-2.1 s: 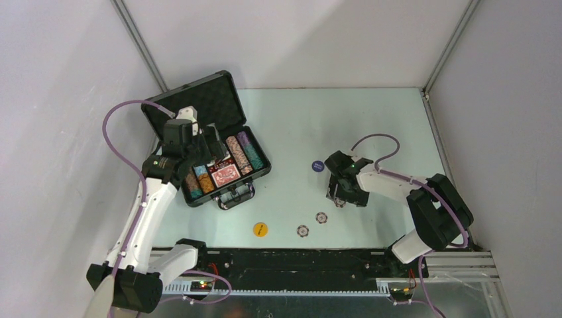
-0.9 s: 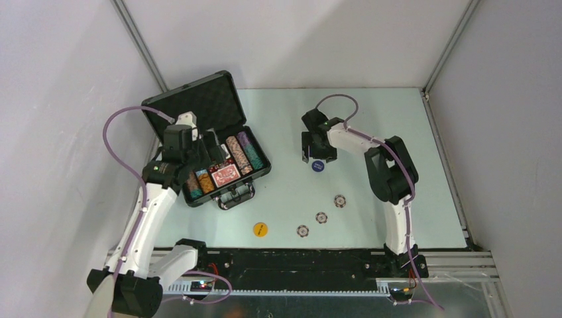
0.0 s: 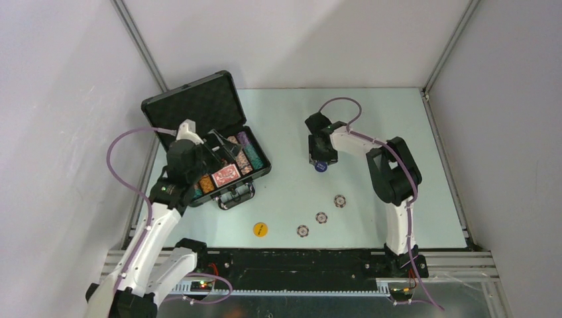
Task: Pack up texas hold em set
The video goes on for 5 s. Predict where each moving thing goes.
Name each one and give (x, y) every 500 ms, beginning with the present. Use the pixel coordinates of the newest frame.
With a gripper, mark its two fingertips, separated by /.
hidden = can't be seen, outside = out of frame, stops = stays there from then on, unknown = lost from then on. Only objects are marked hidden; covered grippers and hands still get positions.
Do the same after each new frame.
blue small blind button: (321, 166) (321, 166) (321, 166) (321, 167) (322, 170) hidden hidden hidden (405, 154) stops
robot's left gripper: (223, 157)/(240, 146) (225, 156)/(242, 145) (225, 157)/(242, 145) (225, 156)/(241, 145) (224, 156)/(240, 144) (210, 150)/(226, 138) (207, 153)/(223, 140) stops
robot's right gripper: (315, 164)/(327, 164) (314, 165)/(327, 164) (316, 166)/(326, 166) (317, 166)/(327, 166) (319, 170)/(329, 169) (299, 159)/(309, 157) (293, 156)/(304, 155) (312, 159)/(328, 159) (382, 144)/(403, 156) (397, 146)/(417, 160) (401, 148)/(418, 160)

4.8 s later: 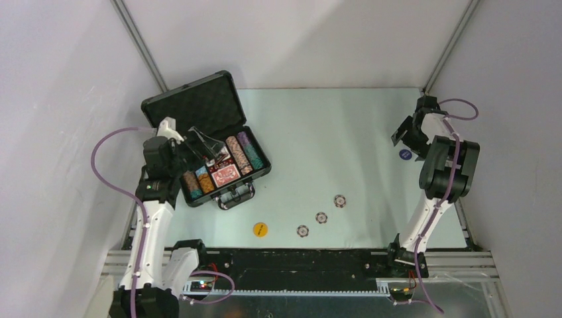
blue small blind button: (405, 154) (405, 154) (405, 154) (405, 154) (405, 154) (405, 154) (402, 153) (378, 151) (344, 152) (316, 163) (307, 167)
robot's right gripper: (397, 146)/(416, 159) (402, 149)/(416, 160) (402, 146)/(415, 155) (402, 147)/(414, 156) (402, 148)/(414, 156) (403, 151)/(412, 157) (400, 150)/(409, 156) (376, 149)/(385, 153) (340, 150)/(349, 152) (310, 162)/(318, 162) (303, 165)/(315, 164)

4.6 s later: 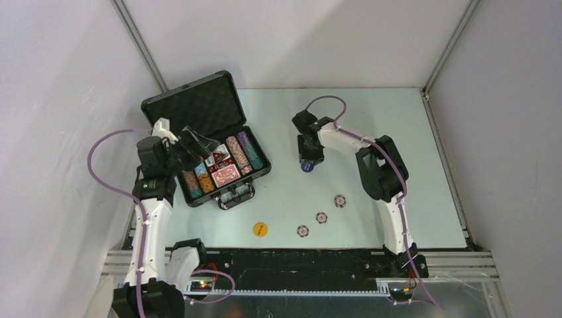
blue small blind button: (307, 166) (306, 167) (305, 167) (305, 168) (305, 168) (305, 168) (305, 167) (306, 166) (289, 152) (248, 153) (229, 171)
robot's right gripper: (305, 164)/(314, 164) (301, 163)/(317, 162) (297, 163)/(313, 161) (298, 168)/(312, 166) (298, 168)/(313, 166) (300, 168)/(311, 167) (301, 167)/(311, 166) (303, 166)/(313, 165) (287, 153)/(298, 152) (239, 158)/(249, 155) (221, 169)/(231, 165)

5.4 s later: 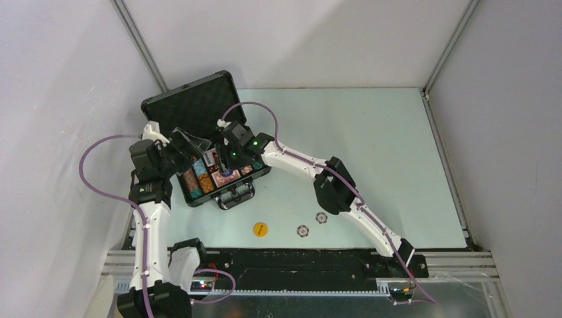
yellow big blind button: (260, 229) (260, 229) (260, 229) (260, 229) (260, 229) (260, 229) (260, 229) (259, 229) (259, 228) hidden (235, 177)
robot's right gripper: (221, 171)/(232, 168) (219, 168)/(232, 162) (234, 161)/(253, 153) (247, 222)/(268, 212) (254, 229)/(273, 222) (254, 231)/(269, 224) (252, 232)/(268, 225) (256, 230)/(268, 224) (254, 228)/(264, 222) (247, 210)/(257, 205) (230, 177)/(240, 172)

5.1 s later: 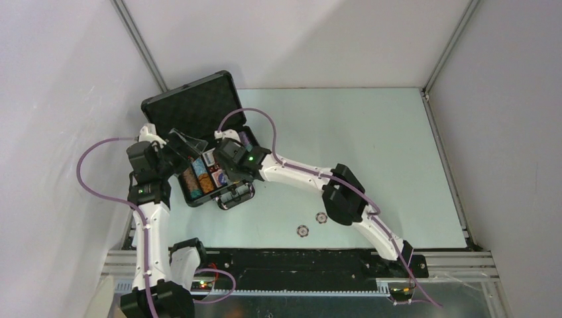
yellow big blind button: (235, 177) (236, 176) (236, 176) (236, 176) (236, 176) (236, 176) (236, 176) (236, 176) (236, 176) (237, 175) (248, 172)
black poker case: (207, 140) (207, 140) (207, 140) (207, 140) (207, 140) (207, 140) (207, 140) (207, 140) (207, 140) (209, 139) (226, 134)
robot's left gripper: (190, 157)/(205, 142) (189, 157)/(204, 142) (189, 157)/(204, 142) (182, 165)/(195, 146) (166, 182)/(177, 160) (150, 196)/(158, 172) (155, 196)/(166, 175) (157, 192)/(168, 172) (158, 184)/(169, 166) (157, 183)/(169, 167) (175, 167)/(188, 150)
robot's right gripper: (231, 177)/(240, 172) (220, 173)/(230, 167) (241, 162)/(256, 156) (266, 135)/(285, 131) (262, 152)/(281, 146) (262, 155)/(281, 149) (265, 158)/(285, 152) (268, 141)/(289, 135) (277, 143)/(298, 138) (279, 143)/(300, 139) (282, 143)/(303, 139)

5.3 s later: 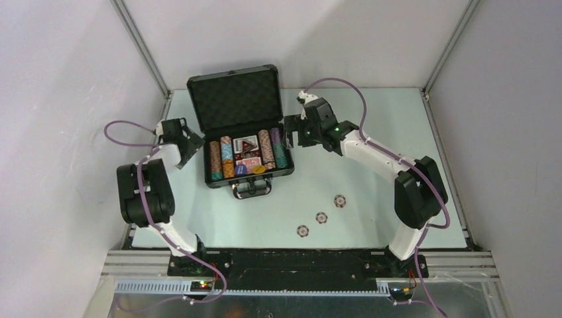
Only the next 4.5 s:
blue small blind button: (241, 170) (264, 168) (287, 167) (296, 167) stops
yellow big blind button: (259, 169) (282, 169) (305, 169) (314, 168) stops
black poker case: (241, 130) (269, 128) (292, 128) (299, 127) stops
robot's left gripper: (188, 160)/(202, 145) (212, 154)/(228, 142) (234, 161)/(252, 152) (232, 161)/(252, 152) (201, 140)/(224, 129) (192, 154)/(217, 145) stops
robot's right gripper: (284, 142)/(306, 138) (312, 130)/(334, 132) (325, 128)/(346, 132) (329, 123)/(351, 129) (336, 151)/(360, 157) (331, 190)/(355, 193) (328, 197)/(350, 199) (316, 212)/(336, 211) (314, 216)/(330, 215) (317, 218)/(328, 217)

